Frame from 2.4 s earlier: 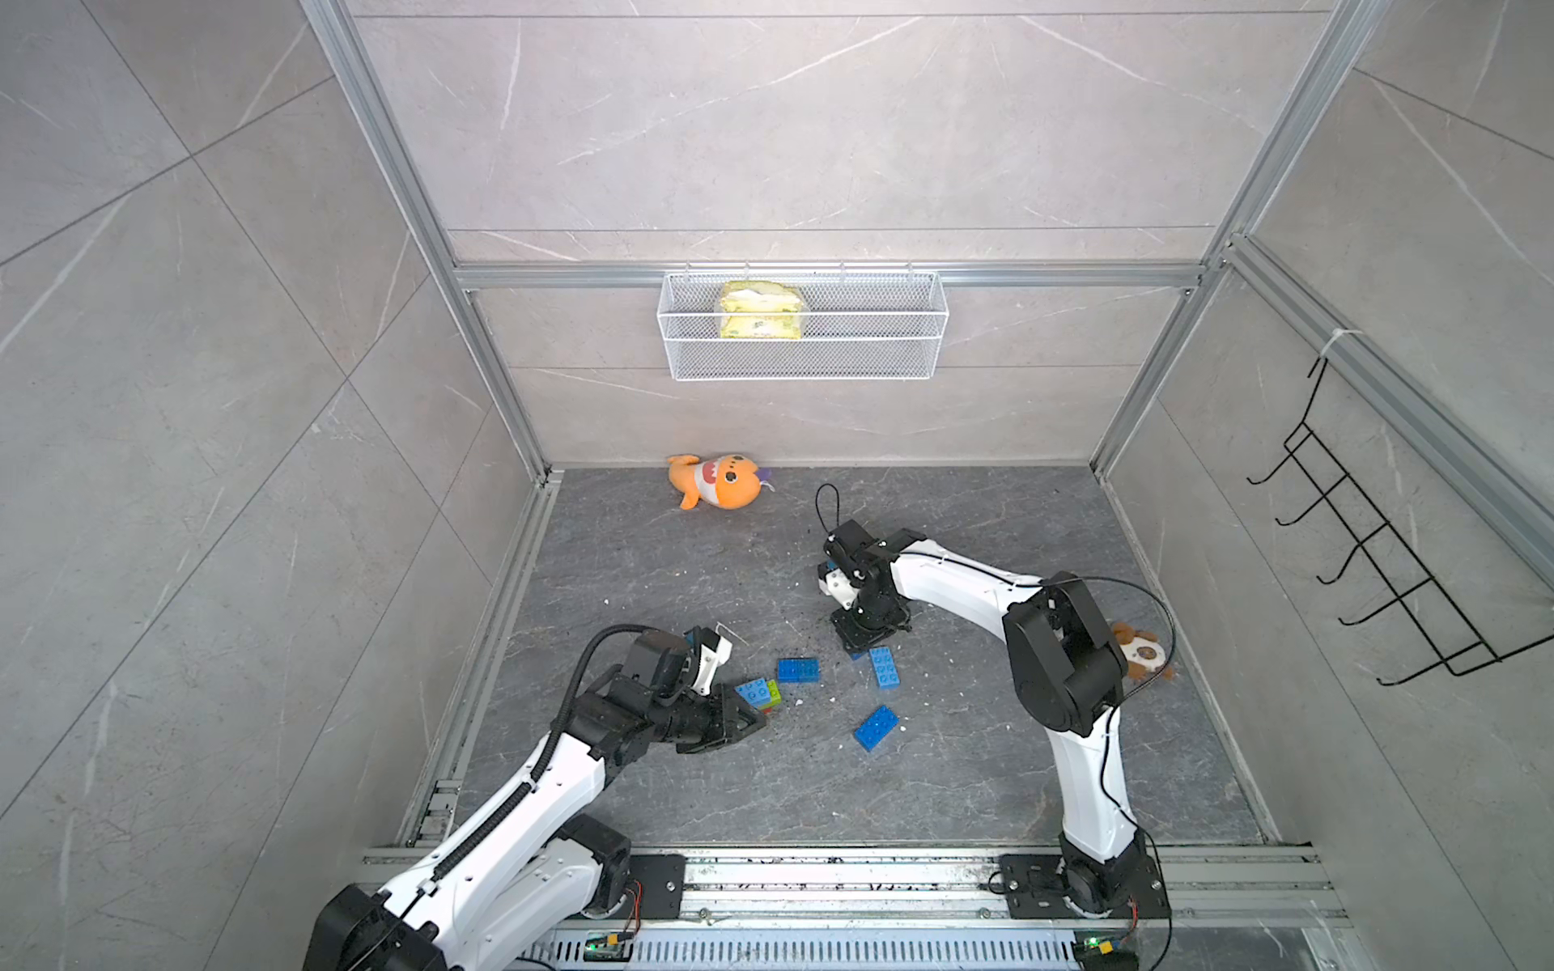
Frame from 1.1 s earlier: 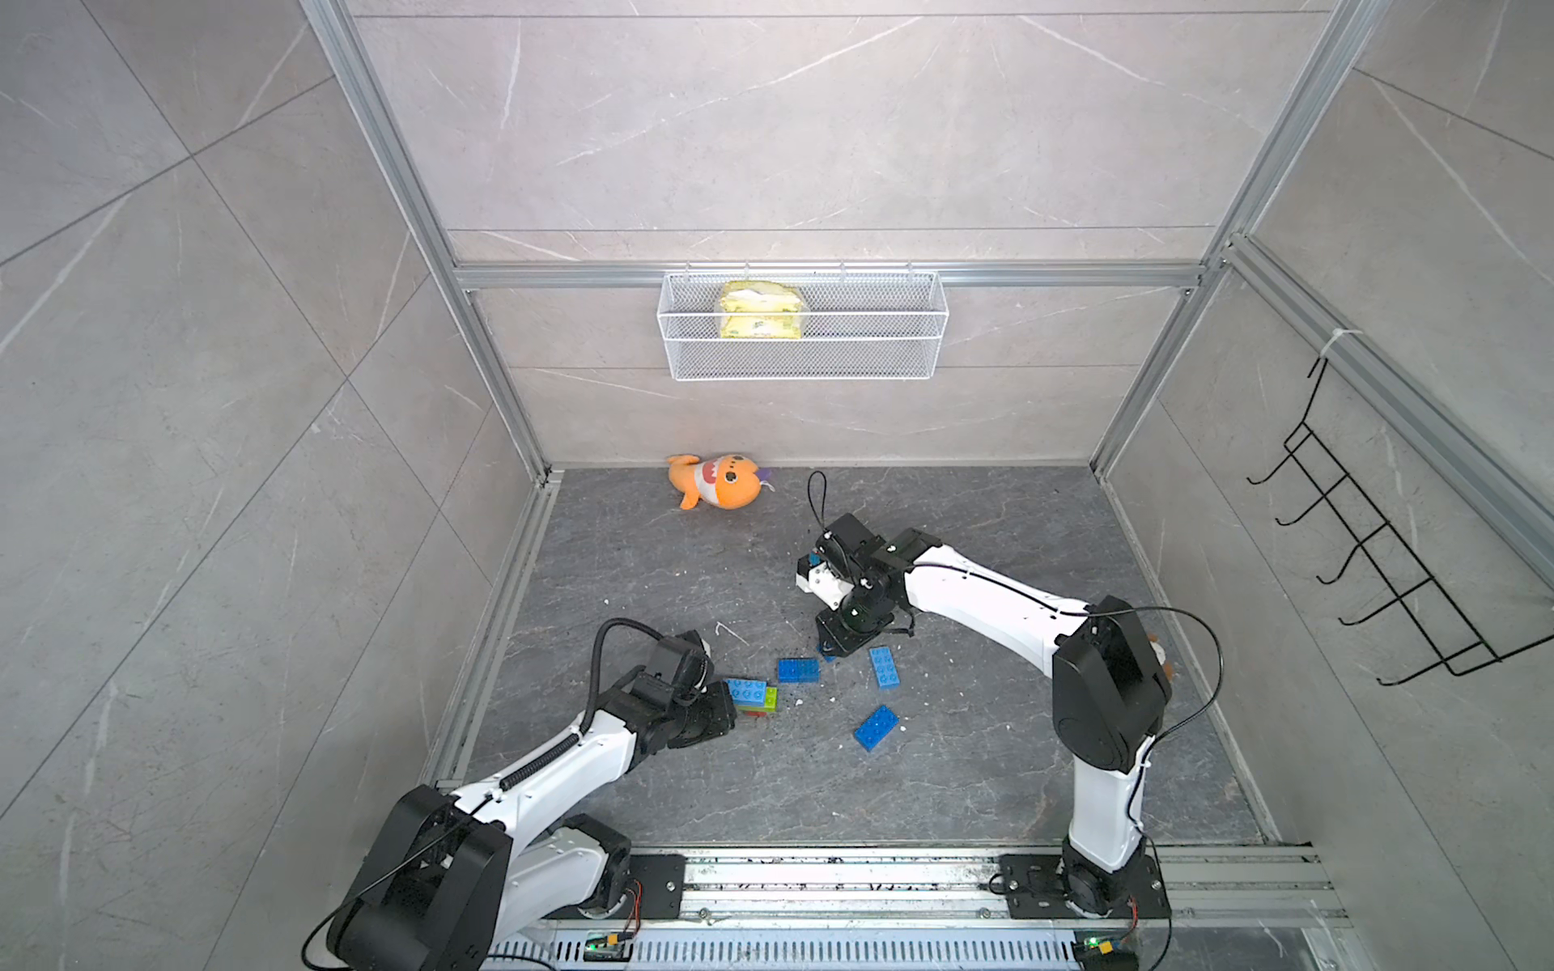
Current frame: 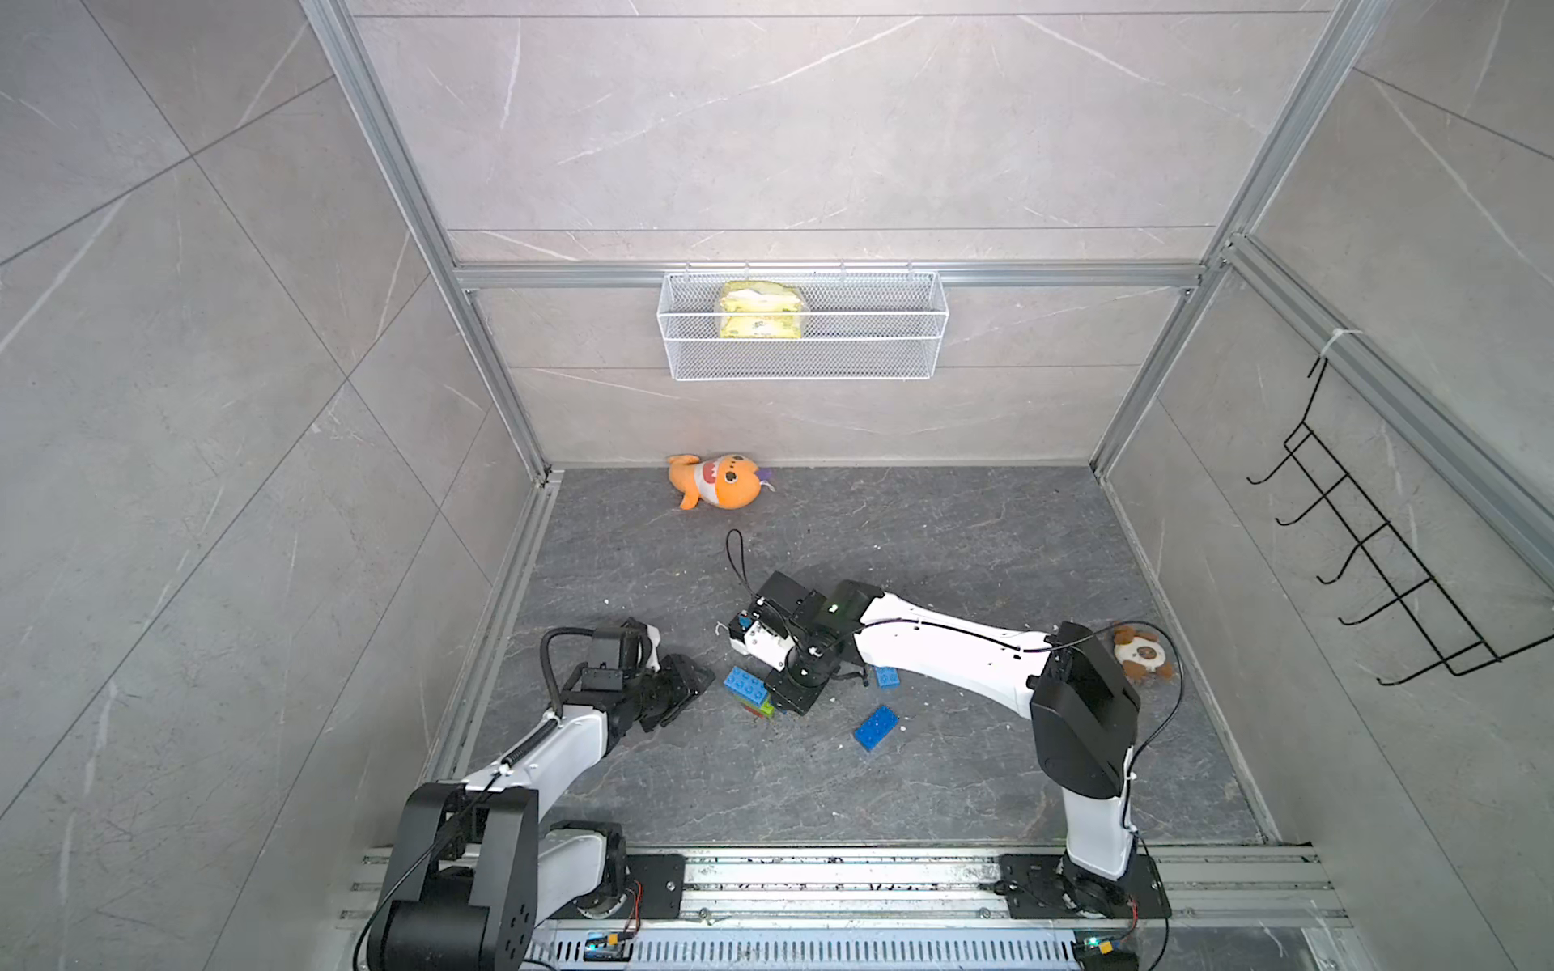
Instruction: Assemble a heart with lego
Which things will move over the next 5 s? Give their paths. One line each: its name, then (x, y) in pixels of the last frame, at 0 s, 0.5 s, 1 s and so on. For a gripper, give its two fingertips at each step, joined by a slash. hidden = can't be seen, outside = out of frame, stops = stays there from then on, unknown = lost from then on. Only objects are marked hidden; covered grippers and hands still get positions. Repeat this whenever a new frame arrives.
robot's left gripper: (699, 689)/(715, 674) (714, 669)/(726, 654) (720, 673)/(731, 658) (725, 674)/(733, 661) (727, 681)/(735, 669) stops

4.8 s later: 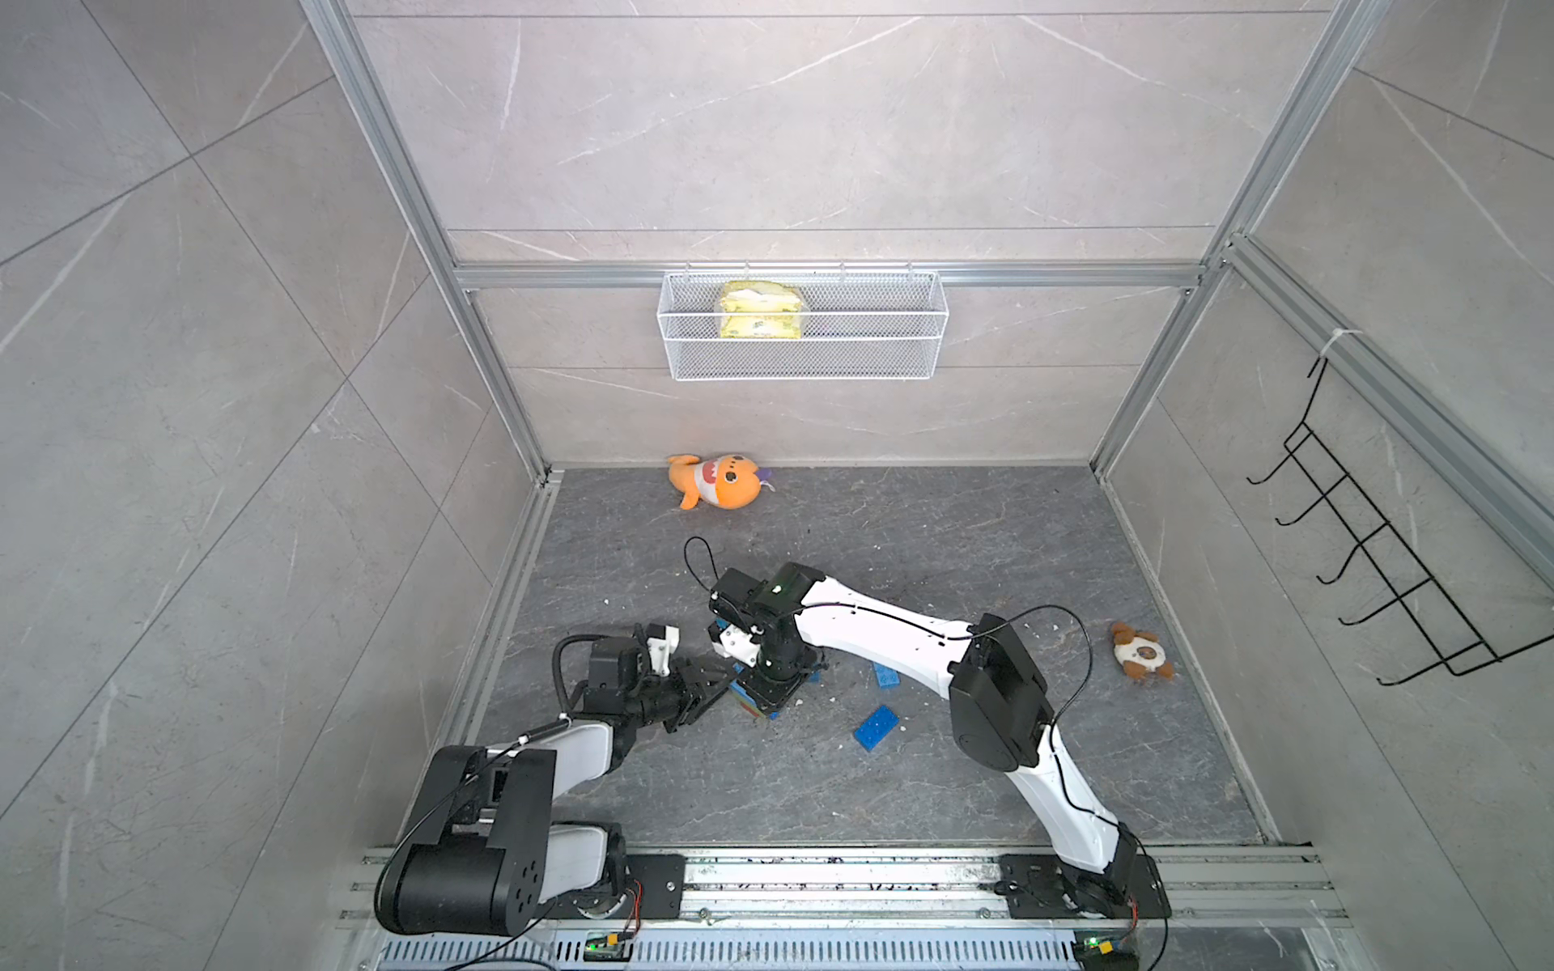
light blue lego brick: (884, 665) (884, 665) (884, 666) (885, 667) (864, 667) (779, 679) (775, 693) stops
robot's right gripper: (765, 710)/(778, 696) (763, 701)/(782, 679) (868, 659)/(894, 648) (873, 669)/(895, 660) (852, 662)/(866, 654) (768, 679)/(780, 667) (761, 696)/(772, 682) stops

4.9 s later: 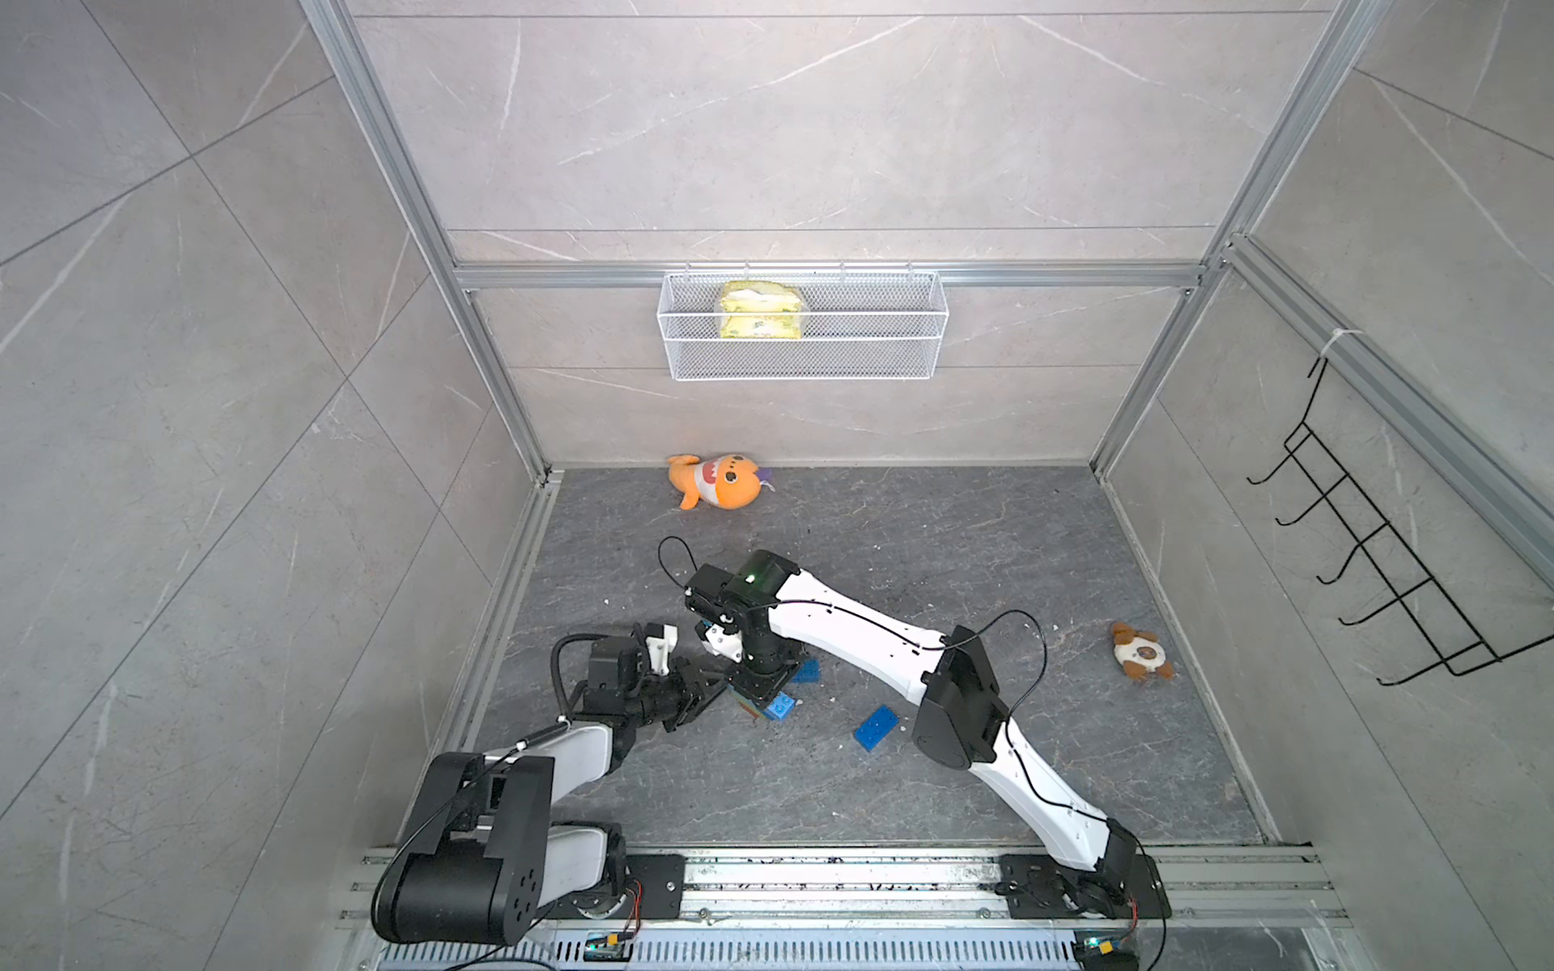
light blue lego brick: (772, 697) (767, 694) (767, 696) hidden (770, 687) (767, 680) (760, 665) (749, 665) (737, 669) stops
robot's left gripper: (728, 684)/(734, 675) (721, 682)/(732, 669) (711, 637)/(723, 627) (734, 628)/(742, 620) (736, 666)/(744, 658) (729, 689)/(735, 683) (732, 702)/(736, 698) (731, 707)/(735, 703) (731, 705)/(735, 700) (713, 695)/(722, 686) (703, 701)/(714, 691)
robot's right gripper: (762, 704)/(774, 690) (758, 703)/(775, 681) (784, 696)/(797, 681) (765, 731)/(775, 722) (774, 705)/(785, 698) (787, 693)/(798, 685) (779, 678)/(789, 671) (770, 673)/(781, 665) (760, 656)/(771, 649) (859, 693)/(887, 682) (857, 738)/(893, 736)

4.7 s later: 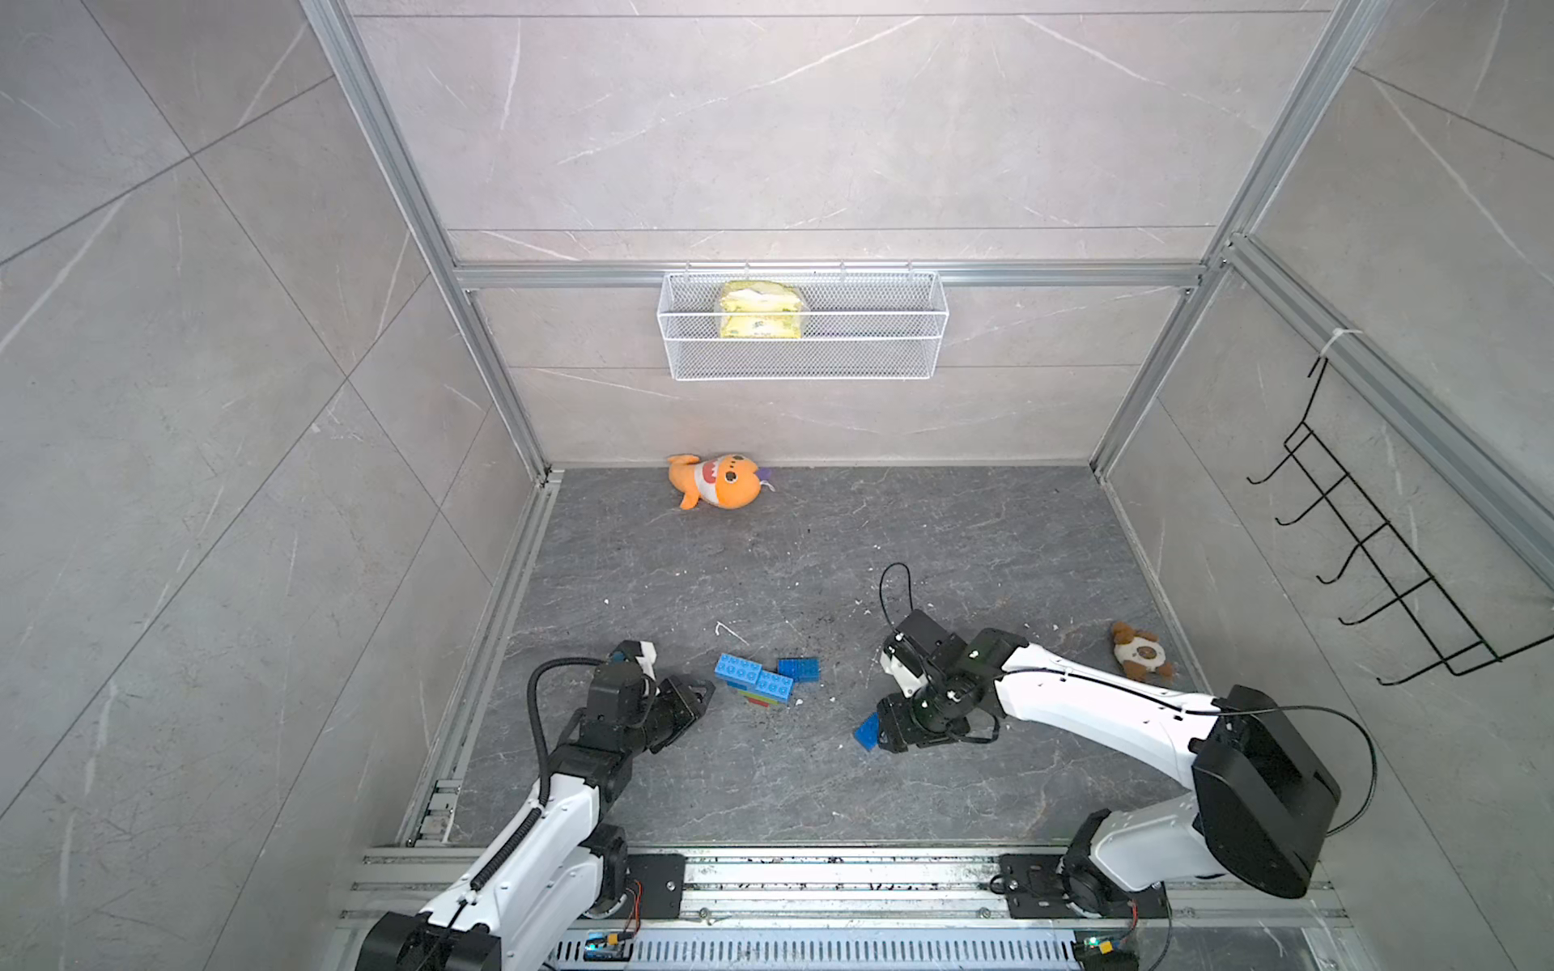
dark blue lego brick: (874, 726) (870, 723) hidden hidden (850, 705) (815, 681) (795, 679) (787, 686) stops
robot's left gripper: (705, 695)/(715, 686) (703, 700)/(714, 691) (702, 698)/(713, 689) (703, 699)/(713, 689) (704, 699)/(716, 688) (708, 668)/(720, 655) (716, 673)/(727, 660) stops
robot's right gripper: (879, 743)/(913, 737) (840, 721)/(875, 717) (851, 728)/(871, 720) (852, 722)/(877, 711) (853, 716)/(868, 707) (810, 678)/(819, 663) (788, 684)/(795, 668) (785, 688)/(792, 672) (780, 691)/(787, 675) stops

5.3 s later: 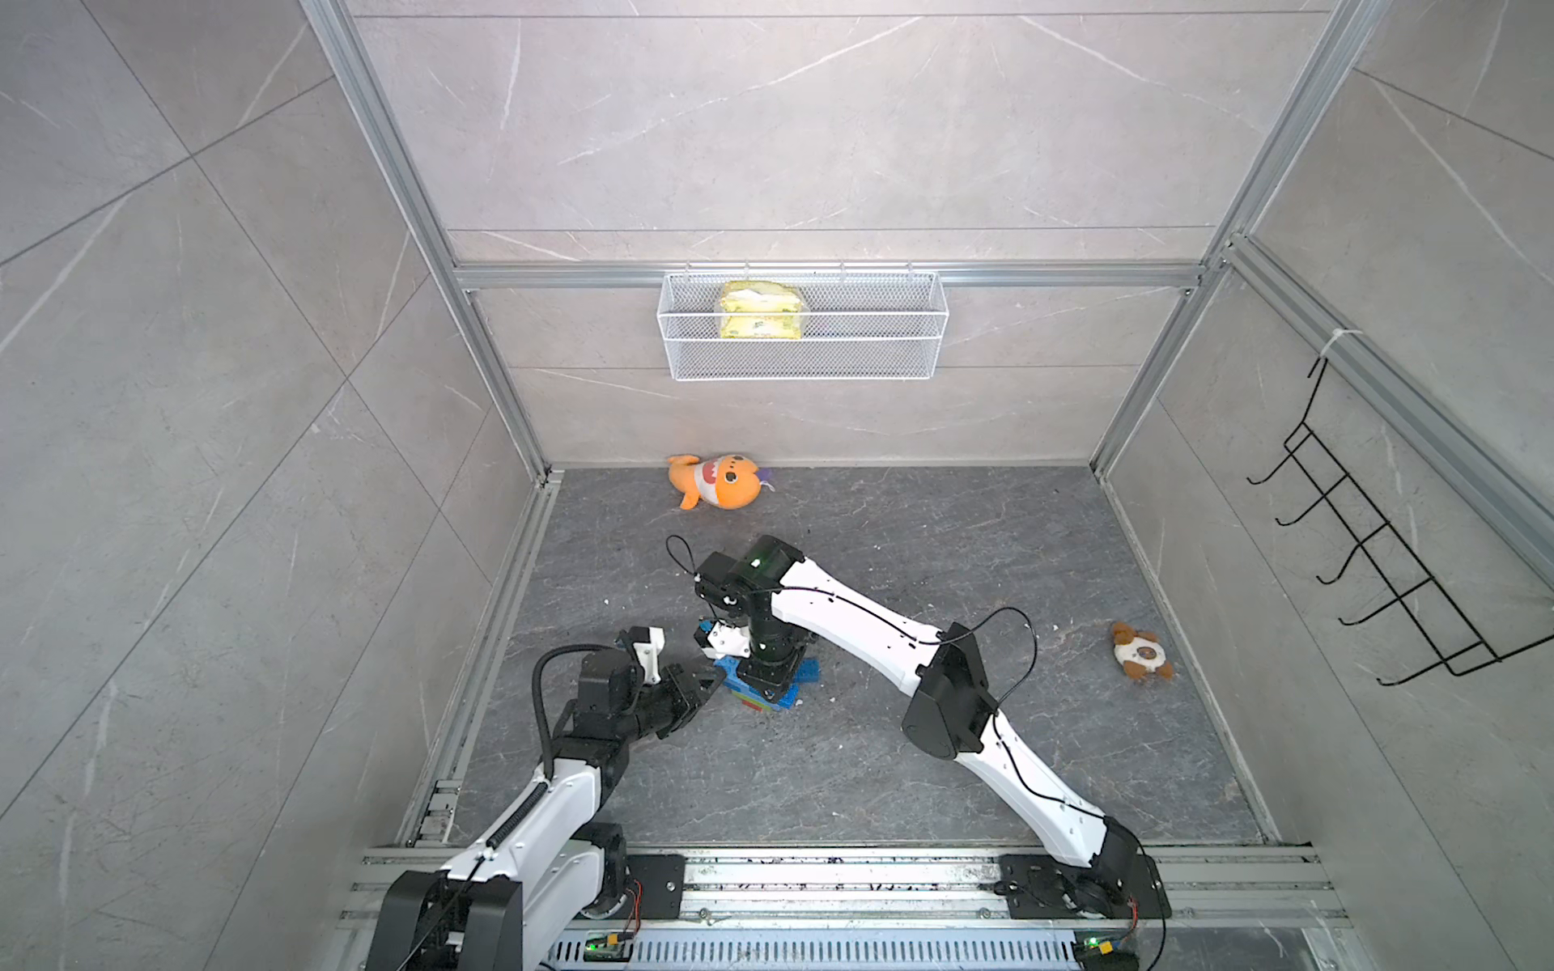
small blue lego brick: (809, 670) (809, 670) (809, 670) hidden hidden (807, 640) (787, 660) (776, 675) (769, 685) stops
robot's right gripper: (772, 700)/(781, 681) (773, 698)/(788, 670) (814, 677)/(829, 648) (804, 681)/(814, 649) (803, 675)/(809, 661) (806, 638)/(815, 625) (785, 657)/(795, 644) (770, 683)/(781, 669) stops

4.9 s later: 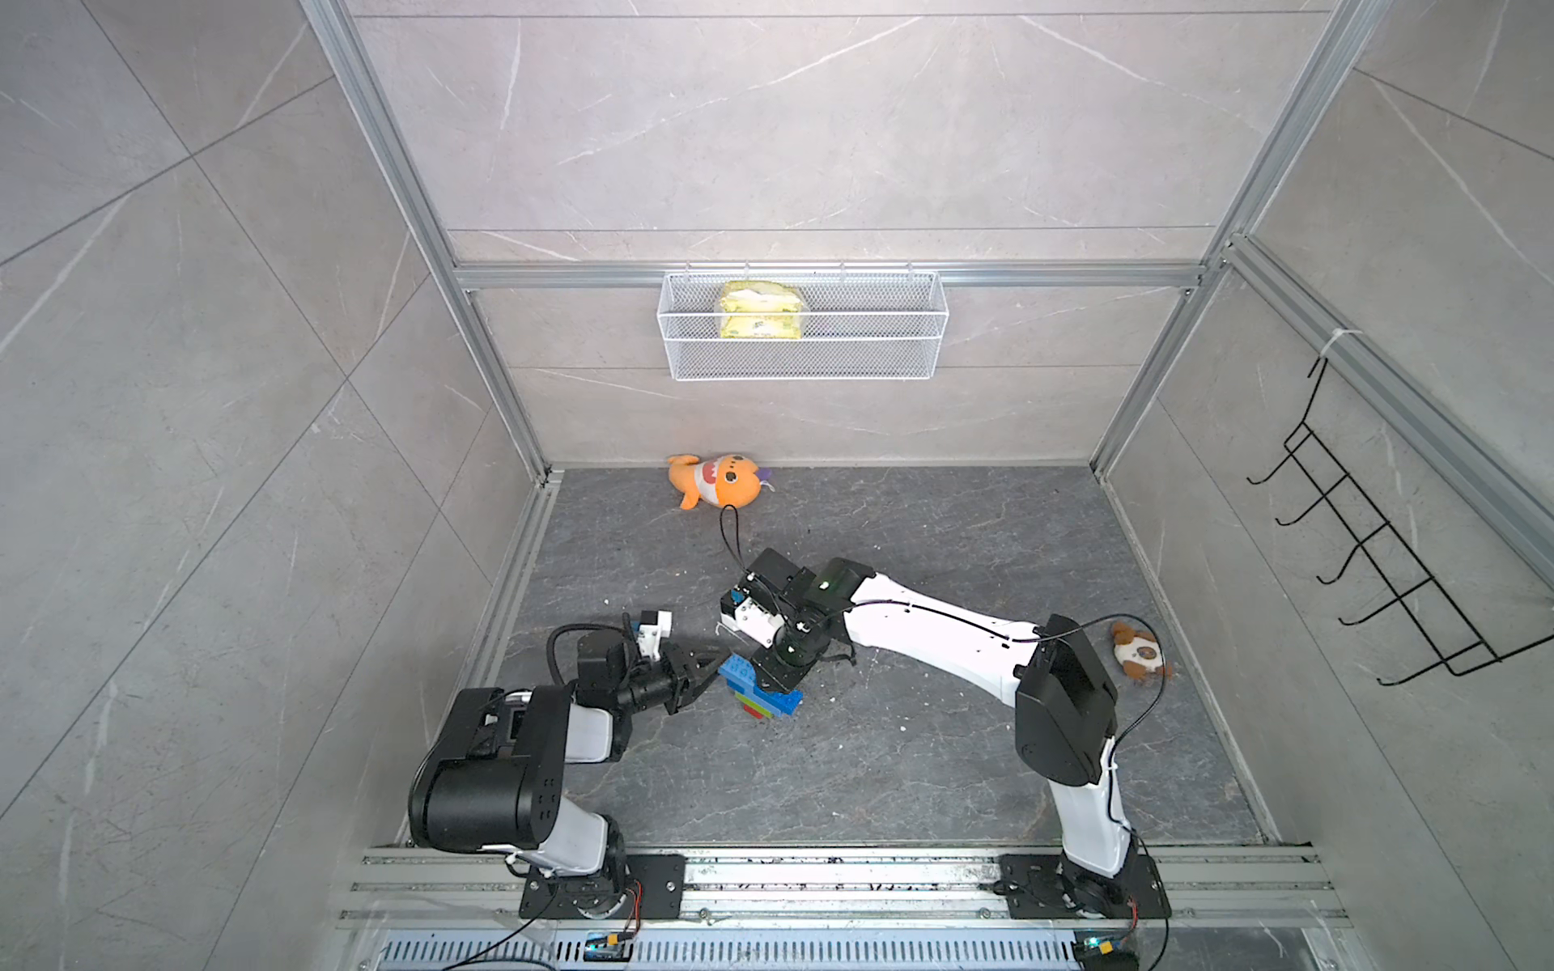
robot's right gripper: (764, 686)/(775, 673) (768, 682)/(780, 670) (784, 679)/(795, 668) (779, 702)/(790, 689) (779, 700)/(790, 687) (776, 695)/(787, 682) (773, 692)/(785, 679) (772, 703)/(783, 690) (769, 708)/(780, 696) (766, 709)/(778, 697) (765, 726)/(786, 702)

